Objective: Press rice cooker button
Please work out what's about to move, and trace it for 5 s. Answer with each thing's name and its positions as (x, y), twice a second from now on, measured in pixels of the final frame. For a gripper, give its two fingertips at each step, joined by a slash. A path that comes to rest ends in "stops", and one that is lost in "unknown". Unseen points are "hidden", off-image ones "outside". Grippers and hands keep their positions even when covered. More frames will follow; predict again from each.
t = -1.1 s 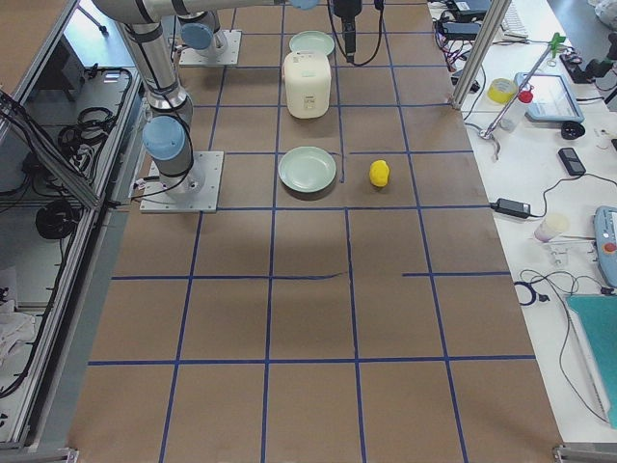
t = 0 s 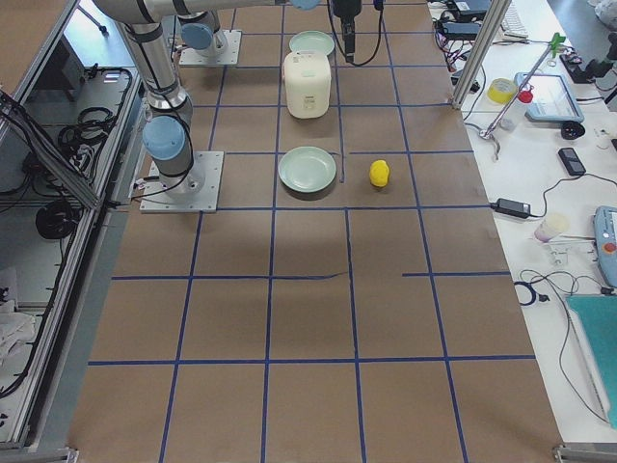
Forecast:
cream rice cooker lid: (308, 65) (308, 65) (308, 65) (308, 65) (308, 65) (308, 64) (308, 62) (307, 53) (306, 42) (306, 31) (306, 31)
black robot gripper: (349, 62)/(351, 62) (335, 64)/(337, 64) (321, 65)/(323, 65) (315, 68)/(316, 68) (310, 71)/(312, 71) (309, 71)/(311, 71) (311, 70)/(313, 70) (325, 66)/(327, 66) (343, 60)/(345, 60) (362, 55)/(363, 55) (361, 57)/(363, 57)

